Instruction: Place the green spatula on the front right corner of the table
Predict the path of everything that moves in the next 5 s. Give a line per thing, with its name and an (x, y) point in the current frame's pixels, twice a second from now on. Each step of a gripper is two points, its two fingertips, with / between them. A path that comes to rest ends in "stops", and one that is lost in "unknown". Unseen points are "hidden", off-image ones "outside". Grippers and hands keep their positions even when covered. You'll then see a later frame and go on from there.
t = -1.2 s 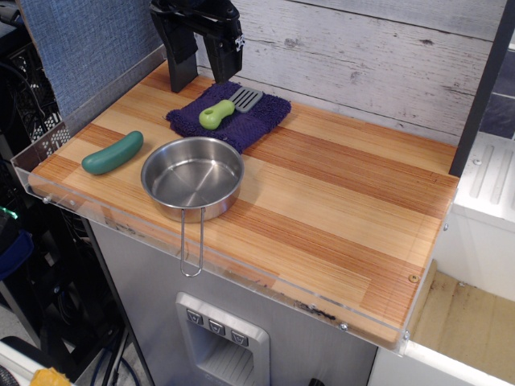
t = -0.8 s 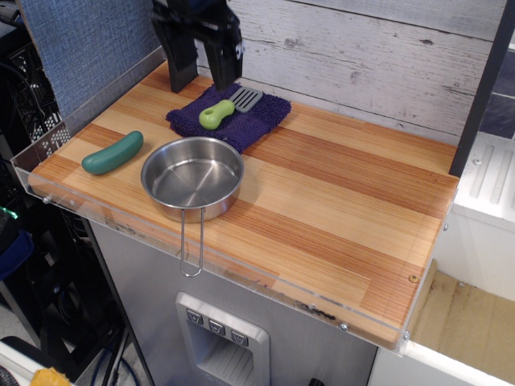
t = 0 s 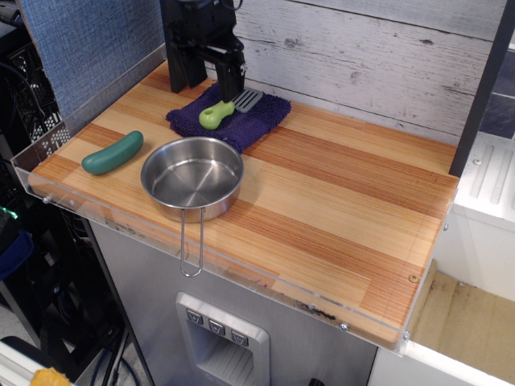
green-handled spatula with gray blade: (230, 108) (230, 108) (230, 108) (235, 103) (246, 67) (257, 31) (276, 97) (318, 163) (345, 215) (348, 242) (348, 244)
black robot gripper: (194, 87)/(230, 102) (205, 100)/(239, 116) (208, 113)/(245, 131) (216, 109)/(245, 124) (225, 76)/(252, 90) (233, 44)/(260, 57) (256, 112)/(286, 124) (298, 178)/(326, 192) (324, 225)/(355, 241) (319, 225)/(363, 243) (286, 158)/(352, 179)

